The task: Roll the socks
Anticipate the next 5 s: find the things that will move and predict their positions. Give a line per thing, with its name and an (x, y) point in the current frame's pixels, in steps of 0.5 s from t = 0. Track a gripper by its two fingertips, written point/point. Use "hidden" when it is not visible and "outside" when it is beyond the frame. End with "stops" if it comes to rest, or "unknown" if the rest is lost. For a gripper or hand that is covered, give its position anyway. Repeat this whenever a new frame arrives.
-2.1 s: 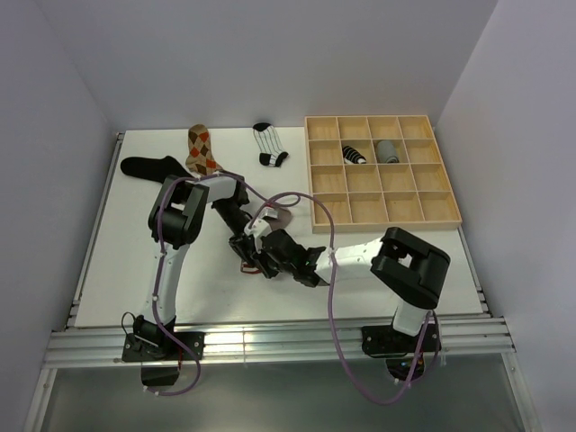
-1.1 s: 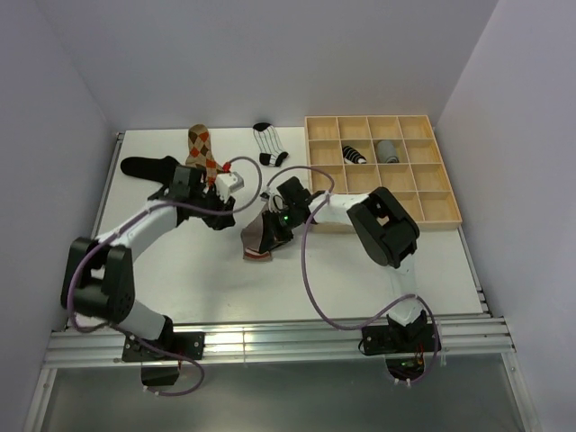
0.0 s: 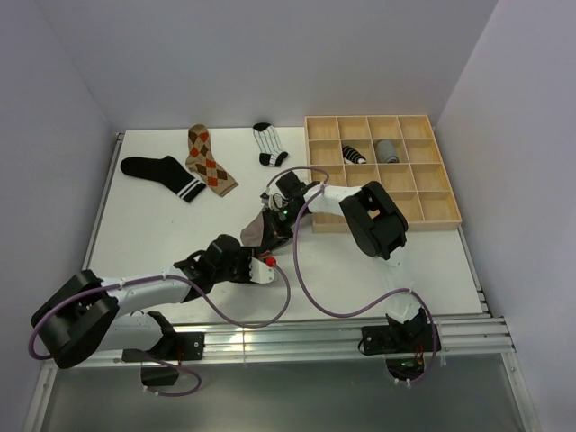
taupe sock with striped cuff: (264, 229) (264, 229) (266, 230) (266, 234) (262, 237) (257, 241) (255, 244) (255, 245) (258, 250) stops
robot's left gripper: (253, 251)/(254, 266) (254, 256)/(254, 256) (256, 255)/(256, 255) (253, 257)/(253, 257) (254, 257)/(254, 257) (246, 264)/(246, 264) (242, 269)/(242, 269) (243, 256)/(244, 256) (229, 205)/(230, 206) (214, 200)/(219, 205) (240, 235)/(243, 249)
robot's right gripper: (262, 253)/(262, 253) (262, 253)/(262, 253) (273, 238)/(284, 239) (292, 235)/(304, 234) (258, 261)/(268, 250) (247, 275)/(254, 260) (249, 273)/(253, 263) (250, 270)/(252, 268) (260, 277)/(262, 274) (258, 270)/(259, 269) (259, 267)/(260, 267)

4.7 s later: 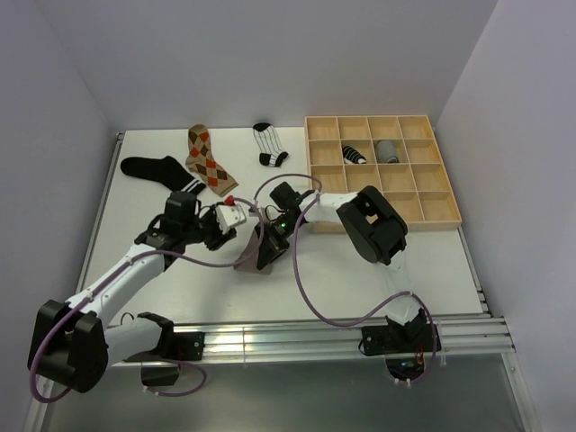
taupe sock with striped cuff: (259, 249) (259, 249) (260, 249) (263, 247) (263, 244) (261, 245) (255, 254) (245, 262) stops
robot's left gripper: (229, 222)/(235, 234) (249, 249)/(249, 263) (251, 256)/(251, 266) (259, 255)/(259, 257) (257, 253)/(258, 254) (257, 255)/(258, 255) (252, 264)/(253, 264) (242, 273)/(243, 273) (241, 274)/(242, 274) (243, 251)/(246, 252) (233, 224)/(236, 225)
robot's right gripper: (259, 268)/(260, 268) (259, 267)/(260, 267) (259, 267)/(261, 267) (262, 258)/(272, 257) (280, 243)/(293, 243) (281, 254)/(295, 250) (253, 269)/(264, 255) (247, 286)/(254, 268) (244, 282)/(249, 267) (244, 275)/(246, 269) (243, 273)/(245, 268)

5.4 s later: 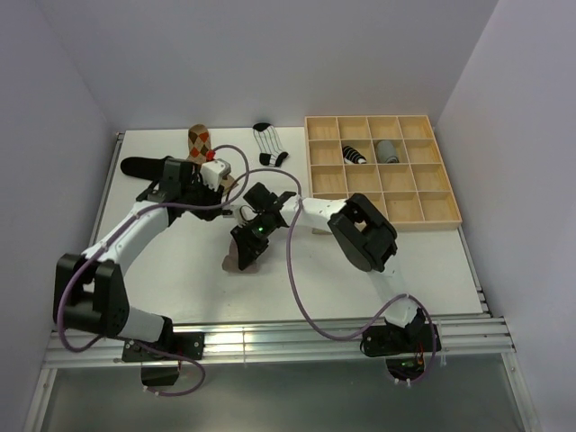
taupe sock with striped cuff: (242, 256) (243, 253) (246, 251) (248, 249) (251, 247) (259, 247) (258, 255) (254, 264) (252, 269) stops
robot's left gripper: (217, 208)/(222, 212) (225, 235)/(231, 250) (234, 257)/(235, 276) (238, 248)/(239, 268) (243, 251)/(243, 259) (249, 252)/(249, 257) (250, 257)/(250, 261) (249, 269)/(249, 271) (248, 273)/(249, 274) (247, 274)/(249, 274) (248, 261)/(251, 263)
robot's right gripper: (242, 268)/(244, 266) (242, 263)/(244, 263) (242, 261)/(245, 262) (244, 259)/(246, 260) (245, 257)/(248, 259) (253, 254)/(263, 253) (279, 242)/(292, 242) (283, 250)/(296, 245) (258, 275)/(268, 261) (253, 279)/(259, 266) (255, 271)/(258, 265)

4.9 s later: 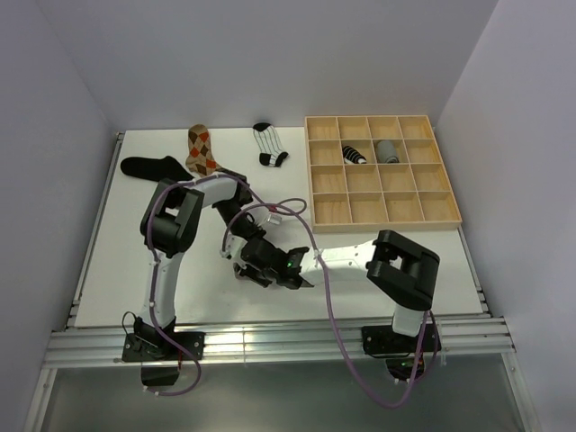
taupe sock with striped cuff: (250, 268) (248, 260) (247, 258) (247, 255) (251, 251) (253, 251) (254, 251) (260, 251) (260, 255) (259, 254) (253, 260)
robot's left gripper: (247, 268)/(249, 270) (227, 211)/(232, 214) (204, 200)/(213, 209) (229, 232)/(233, 248) (242, 250)/(242, 266) (245, 247)/(244, 263) (247, 246)/(246, 261) (254, 248)/(254, 253) (253, 251)/(252, 256) (252, 253)/(252, 257) (252, 261)/(252, 264)
robot's right gripper: (254, 275)/(257, 268) (253, 266)/(256, 261) (252, 263)/(255, 258) (252, 261)/(255, 257) (253, 260)/(256, 257) (253, 260)/(256, 257) (255, 259)/(257, 257) (264, 258)/(271, 253) (286, 244)/(299, 240) (298, 245)/(311, 238) (259, 265)/(271, 250)

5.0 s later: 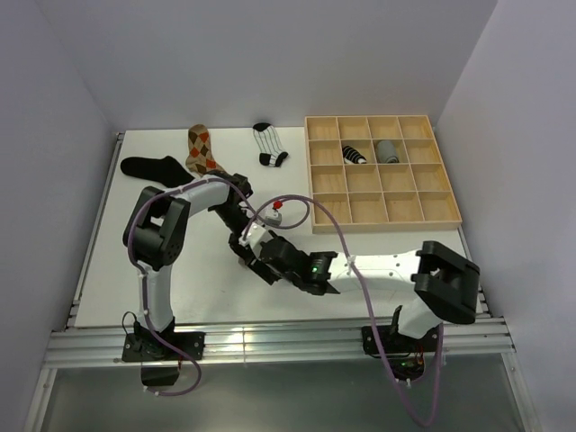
taupe sock with striped cuff: (253, 260) (252, 261) (251, 263) (251, 263) (264, 248) (292, 179) (307, 157) (317, 147) (321, 152) (323, 154) (325, 157)
robot's left gripper: (252, 260)/(252, 263) (251, 266)/(250, 268) (250, 268)/(250, 271) (249, 267)/(249, 269) (235, 222)/(236, 225) (204, 185)/(206, 187) (206, 187)/(209, 189) (205, 181)/(208, 183) (207, 183)/(210, 185) (217, 185)/(219, 186) (217, 185)/(220, 187)
robot's right gripper: (260, 265)/(272, 250) (255, 271)/(264, 254) (254, 276)/(262, 258) (254, 271)/(257, 264) (267, 257)/(272, 252) (294, 190)/(301, 188) (332, 145)/(339, 144) (328, 156)/(334, 154) (323, 160)/(329, 158) (323, 164)/(332, 163) (320, 166)/(336, 164)

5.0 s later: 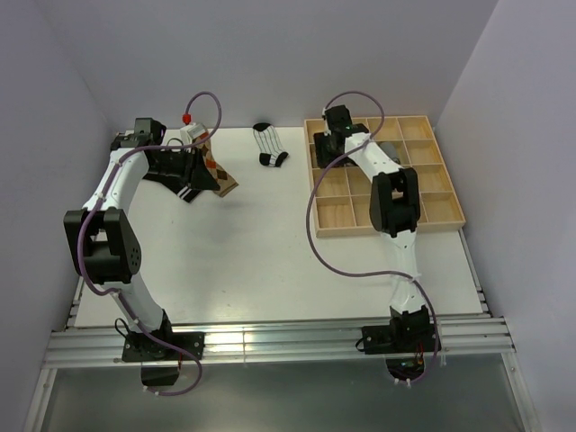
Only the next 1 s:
robot's right gripper: (320, 166)/(336, 164) (325, 132)/(345, 133) (317, 179)/(341, 178)

